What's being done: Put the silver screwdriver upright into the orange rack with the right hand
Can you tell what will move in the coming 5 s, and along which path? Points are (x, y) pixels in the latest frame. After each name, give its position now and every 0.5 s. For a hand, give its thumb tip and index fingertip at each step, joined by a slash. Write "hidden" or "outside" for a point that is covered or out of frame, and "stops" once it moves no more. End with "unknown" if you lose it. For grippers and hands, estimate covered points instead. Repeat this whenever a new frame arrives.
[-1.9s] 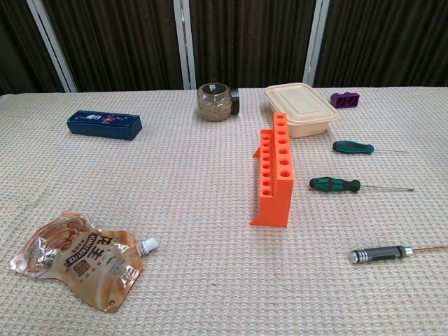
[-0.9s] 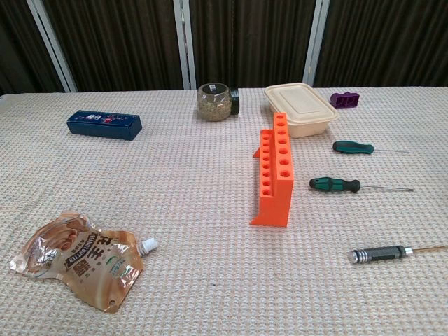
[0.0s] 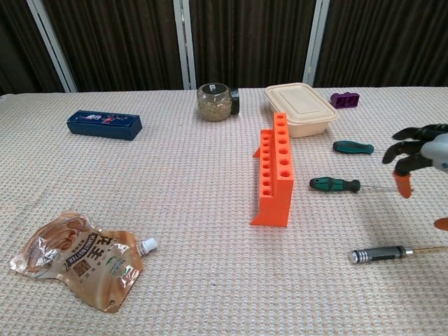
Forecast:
silver screwdriver: (391, 253) (391, 253) (393, 253) (393, 253) (392, 250) (386, 235) (375, 193) (353, 126) (334, 80) (311, 82) (296, 90)
right robot hand: (435, 224)/(406, 196) (404, 257)/(376, 235) (386, 264)/(361, 242) (372, 264)/(350, 244) (365, 263)/(348, 246) (363, 249)/(349, 234) (365, 186)/(356, 167) (369, 97)/(364, 80) (357, 41)/(351, 26) (330, 43)/(326, 29) (311, 54)/(307, 40)

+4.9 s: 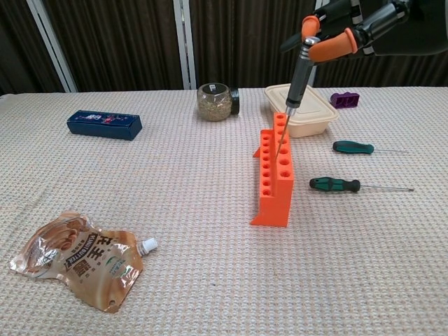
silver screwdriver: (296, 90) (296, 91) (299, 83) (301, 87) (295, 111) (289, 129) (285, 142) (283, 149) (283, 150) (288, 155) (286, 155)
right robot hand: (311, 54)/(307, 39) (310, 56)/(306, 42) (313, 47)/(310, 33) (315, 51)/(311, 36) (306, 75)/(302, 61) (297, 96)/(294, 82) (292, 111)/(289, 97) (289, 120)/(285, 105) (290, 120)/(286, 106) (296, 127)/(292, 113) (298, 135)/(274, 106)

